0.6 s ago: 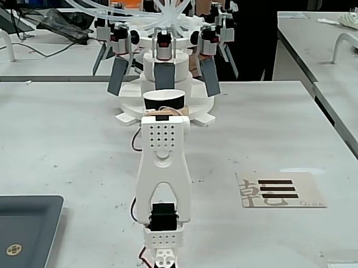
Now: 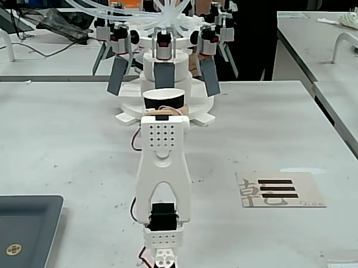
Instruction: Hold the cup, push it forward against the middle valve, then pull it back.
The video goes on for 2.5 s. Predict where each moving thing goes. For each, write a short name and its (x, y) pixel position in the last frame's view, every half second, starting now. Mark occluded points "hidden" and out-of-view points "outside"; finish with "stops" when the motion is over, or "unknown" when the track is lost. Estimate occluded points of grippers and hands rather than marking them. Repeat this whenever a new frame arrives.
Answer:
white paper cup with black band: (164, 106) (164, 103) (164, 107) (164, 111) (164, 113) (164, 109)

